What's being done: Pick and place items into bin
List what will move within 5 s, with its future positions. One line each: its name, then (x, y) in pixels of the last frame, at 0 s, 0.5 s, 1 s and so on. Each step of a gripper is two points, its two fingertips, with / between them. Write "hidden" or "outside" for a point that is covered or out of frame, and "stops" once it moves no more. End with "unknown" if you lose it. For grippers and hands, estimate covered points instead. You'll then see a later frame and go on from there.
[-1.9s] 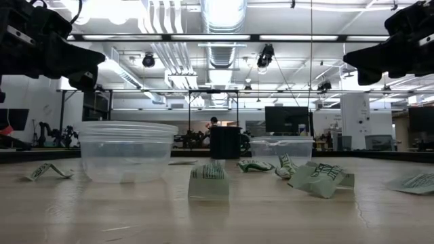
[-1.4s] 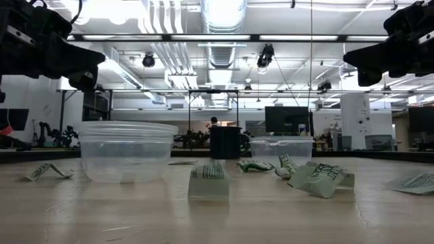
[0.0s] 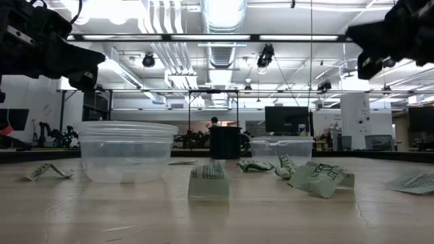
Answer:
robot's right gripper: (346, 30)/(345, 32) outside outside outside outside outside outside outside outside (415, 12)/(408, 16) (424, 74)/(418, 76)

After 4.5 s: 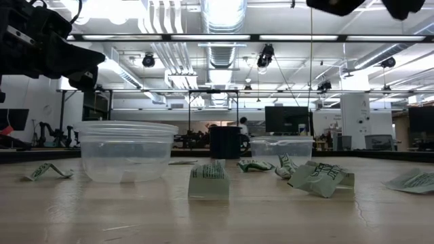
flat green printed wrapper: (415, 182) (415, 182) (415, 182) (415, 182) (415, 182) (415, 182) (415, 182) (415, 182) (414, 182) (392, 165) (342, 124)
robot's right gripper: (415, 12)/(408, 16) (424, 74)/(418, 76) (432, 113)/(426, 114) (425, 110)/(413, 112) (432, 104)/(381, 113) outside/(367, 112) outside/(397, 173) outside/(409, 194) outside (414, 182)/(414, 182) (343, 128)/(342, 128)

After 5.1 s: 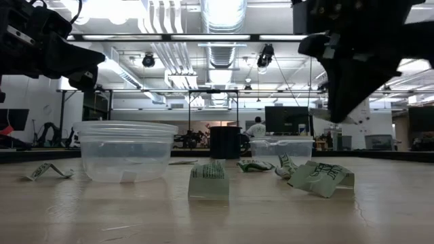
flat green printed wrapper: (332, 116) (292, 90) (287, 99) (281, 91) (275, 84) (271, 92) (267, 98) (267, 98) (272, 141) stops
robot's right gripper: (332, 120)/(332, 120) (293, 93)/(293, 93) (291, 100)/(291, 100) (284, 87)/(284, 87) (278, 85)/(278, 85) (278, 95)/(278, 95) (270, 100)/(270, 100) (271, 102)/(269, 100) (274, 105)/(267, 97) (273, 107)/(267, 98) (264, 95)/(257, 90)

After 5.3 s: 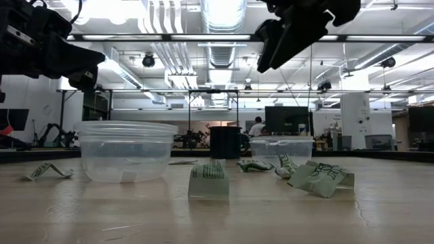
robot's right gripper: (272, 68)/(260, 71) (283, 52)/(268, 62) (293, 39)/(274, 55) (298, 68)/(278, 83) (289, 113)/(269, 120) (289, 141)/(275, 142) (302, 168)/(287, 163) (303, 165)/(285, 160) (306, 160)/(278, 154) (300, 160)/(269, 152) (301, 184)/(269, 174)

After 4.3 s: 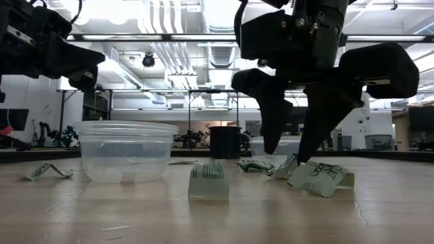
crumpled green printed wrapper: (285, 168) (285, 168) (286, 168) (279, 167) (272, 151) (267, 127) (262, 104) (266, 108) (270, 112) (274, 117) (279, 122)
robot's right gripper: (301, 159)/(271, 152) (297, 171)/(266, 162) (299, 184)/(274, 177) (282, 179)/(281, 178) (269, 168)/(269, 168) (261, 110)/(261, 110) (264, 109)/(263, 108) (266, 115)/(266, 115) (271, 116)/(271, 115) (272, 116)/(272, 115) (277, 126)/(276, 118)

